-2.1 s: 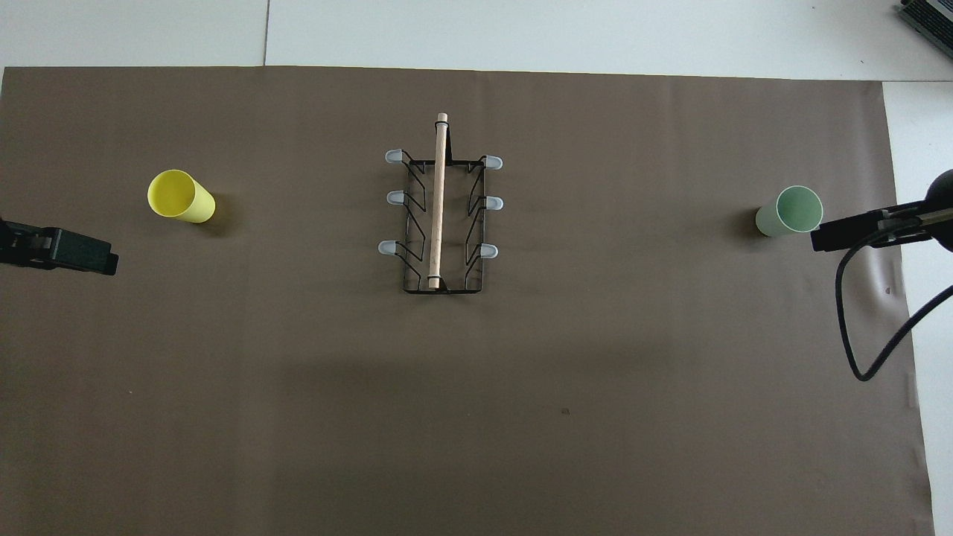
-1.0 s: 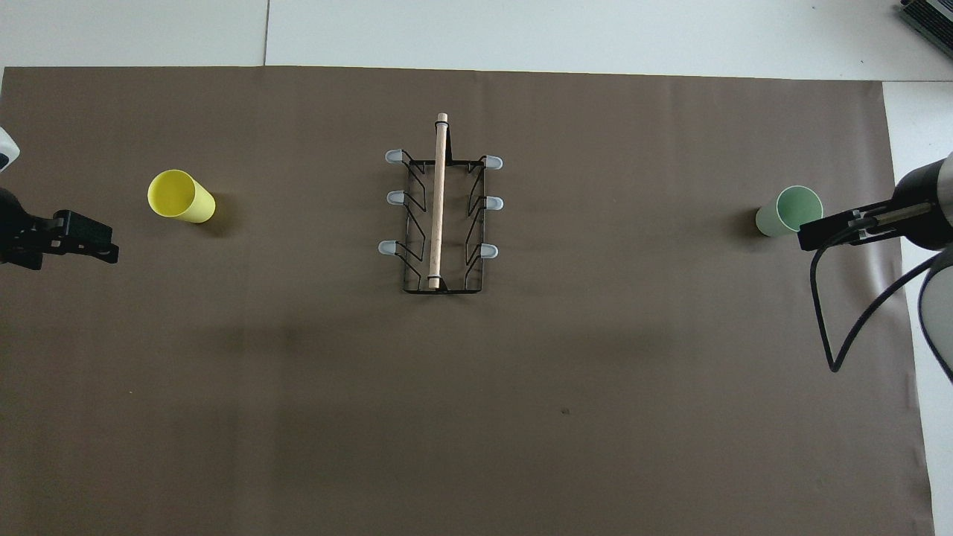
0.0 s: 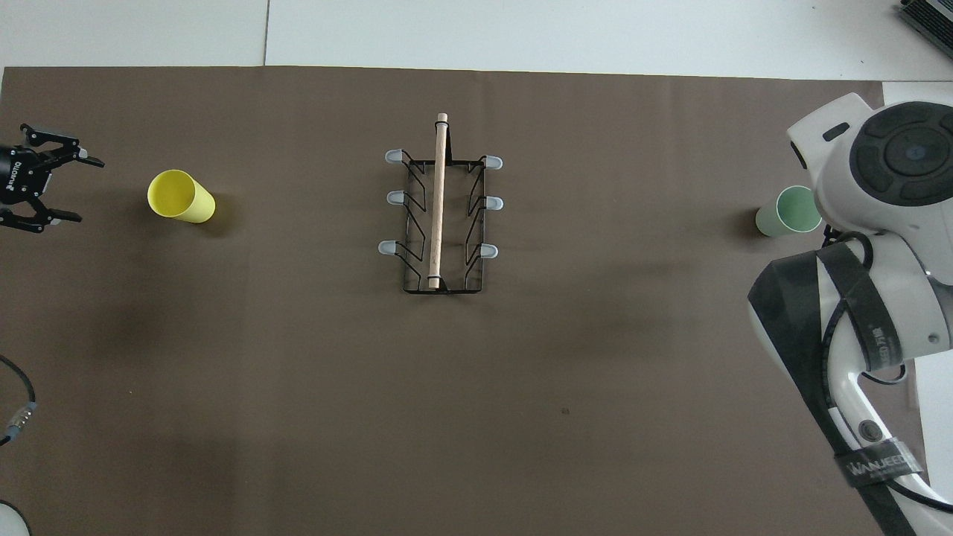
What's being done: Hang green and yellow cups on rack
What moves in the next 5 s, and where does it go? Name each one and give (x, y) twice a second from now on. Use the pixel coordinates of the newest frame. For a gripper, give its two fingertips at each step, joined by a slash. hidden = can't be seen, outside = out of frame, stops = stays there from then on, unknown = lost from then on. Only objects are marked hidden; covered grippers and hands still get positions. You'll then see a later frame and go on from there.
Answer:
green cup: (789, 211) (789, 211) (789, 211) (789, 211) (789, 211) (790, 211) (793, 209) (797, 206) (803, 203) stops
robot's left gripper: (97, 165)/(76, 215) (122, 182)/(129, 236) (132, 190)/(146, 242) (153, 189)/(168, 240) (167, 180)/(185, 229) (173, 176)/(194, 224) (175, 179)/(198, 226) (176, 177)/(201, 224) (177, 180)/(204, 226) (178, 179)/(205, 225) (185, 179)/(209, 217)
robot's right gripper: (861, 173)/(836, 241) (779, 169)/(788, 232) (739, 178)/(749, 233) (736, 180)/(750, 231) (738, 185)/(754, 234) (753, 188)/(770, 236) (761, 184)/(782, 230) (769, 183)/(792, 228) (785, 182)/(807, 221) (787, 184)/(805, 215) (785, 180)/(798, 213)

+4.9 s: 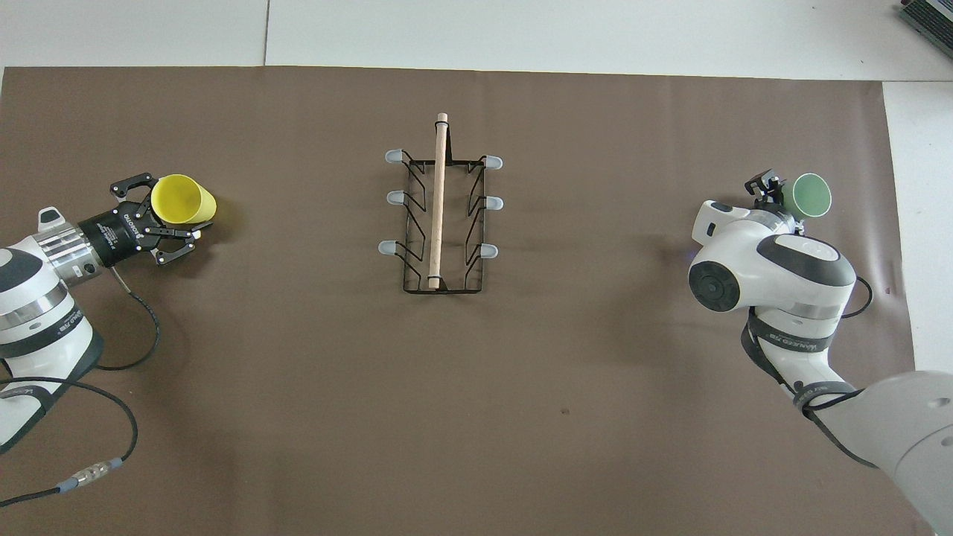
yellow cup: (183, 199) (184, 196) (198, 173) (214, 161) (210, 164) (232, 167) (245, 181) (271, 207) hidden (280, 204) (332, 217)
green cup: (804, 197) (789, 202) (716, 223) (697, 222) (715, 210) (708, 218) (631, 213) (524, 213) (494, 230) (484, 245) (486, 266)
robot's left gripper: (184, 180)/(208, 220) (184, 175)/(207, 208) (200, 149)/(218, 187) (213, 129)/(224, 171) (206, 130)/(207, 172) (227, 133)/(219, 176) (236, 147)/(218, 188) (259, 174)/(234, 214) (267, 183)/(240, 224) (298, 183)/(264, 220) (354, 196)/(319, 230)
robot's right gripper: (785, 180)/(802, 212) (771, 182)/(777, 220) (725, 202)/(719, 244) (685, 207)/(671, 245) (696, 194)/(692, 235) (684, 199)/(682, 245) (613, 181)/(602, 224) (516, 188)/(493, 227) (487, 206)/(462, 240) (480, 215)/(456, 248) (480, 245)/(458, 277)

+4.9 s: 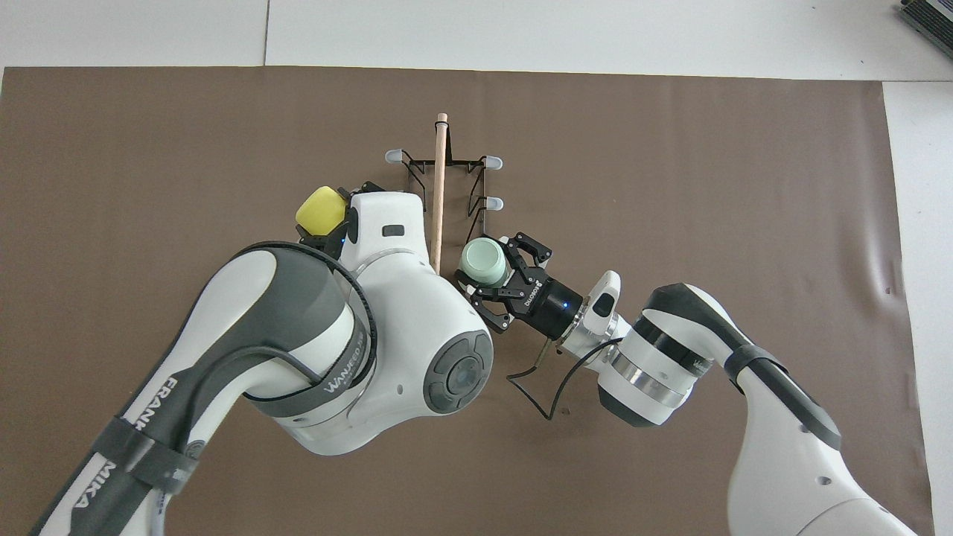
yellow cup: (325, 214) (353, 224) (352, 231) (347, 230) (351, 221) (346, 218) (360, 225) (378, 236) (394, 246) hidden (398, 249)
robot's left gripper: (342, 194)/(306, 227) (368, 202)/(334, 235) (364, 207)/(330, 240) (360, 208)/(326, 241) (361, 201)/(328, 235) (350, 191)/(318, 226) (366, 200)/(334, 233) (381, 211)/(348, 243) (390, 212)/(348, 253) (388, 193)/(342, 243) (314, 153)/(262, 208)
robot's right gripper: (478, 238)/(456, 271) (483, 246)/(460, 279) (496, 246)/(465, 290) (531, 228)/(501, 279) (628, 180)/(607, 238) (673, 161)/(658, 222) (727, 152)/(719, 215) (768, 158)/(767, 224) (826, 182)/(819, 253) (846, 228)/(815, 290) (820, 298)/(756, 340)

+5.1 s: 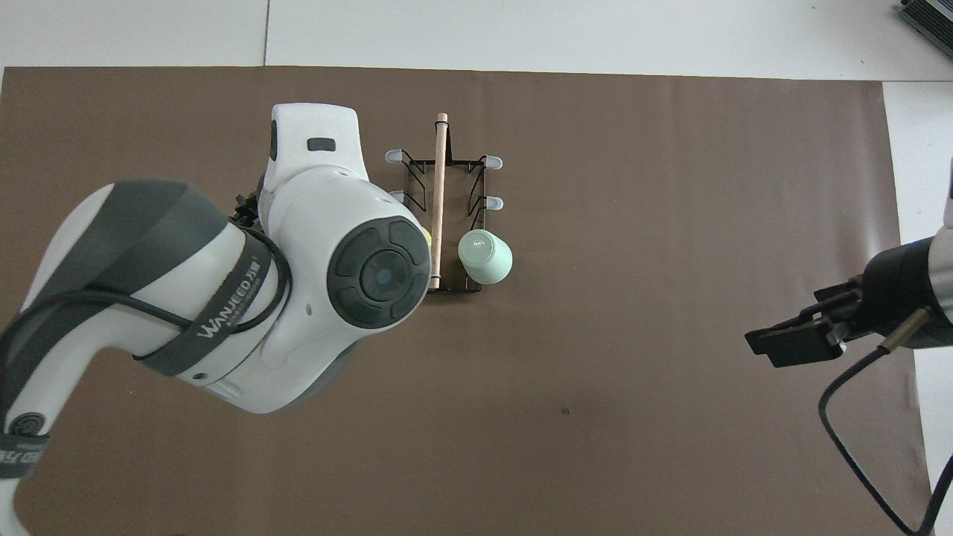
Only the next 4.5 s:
robot's left gripper: (300, 145)/(246, 199) (206, 122)/(147, 173) (119, 128)/(52, 171) (80, 145)/(9, 180) (104, 189)/(27, 207) (103, 252)/(15, 254) (84, 260)/outside (85, 269)/outside (104, 267)/(17, 269) (102, 267)/(15, 268)
robot's right gripper: (819, 302)/(754, 340) (839, 296)/(766, 317) (899, 257)/(819, 267) (876, 244)/(794, 255) (862, 232)/(782, 242) (876, 220)/(793, 229) (876, 227)/(795, 240) stops

